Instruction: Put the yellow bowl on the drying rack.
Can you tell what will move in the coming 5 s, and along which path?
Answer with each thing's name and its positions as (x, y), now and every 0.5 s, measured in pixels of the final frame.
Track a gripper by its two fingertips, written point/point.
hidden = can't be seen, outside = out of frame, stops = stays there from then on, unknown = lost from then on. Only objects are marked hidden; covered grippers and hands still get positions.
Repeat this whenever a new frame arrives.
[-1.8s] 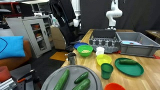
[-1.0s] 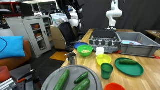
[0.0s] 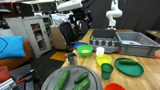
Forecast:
yellow bowl: (104, 60) (104, 60) (104, 60) (104, 60) (104, 60) (104, 59) (106, 58) (108, 57) (106, 45) (101, 28) (99, 23)
gripper: (89, 28)/(78, 29) (89, 31)/(79, 31) (94, 46)/(83, 45) (97, 53)/(87, 53) (102, 56)/(91, 57) (102, 59)/(94, 60) (101, 60)/(99, 60) (100, 58)/(100, 58) (104, 43)/(104, 43) (98, 26)/(97, 26) (90, 21)/(90, 21)

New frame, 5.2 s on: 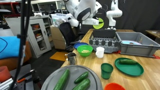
yellow bowl: (98, 23) (97, 33) (96, 37) (96, 40) stops
gripper: (93, 22)/(93, 22) (92, 31)/(92, 31) (92, 35)/(92, 35) (97, 35)/(92, 35) (101, 29)/(92, 30) (104, 26)/(96, 30) (111, 28)/(101, 33) (97, 36)/(88, 40) (86, 42)/(76, 43) stops

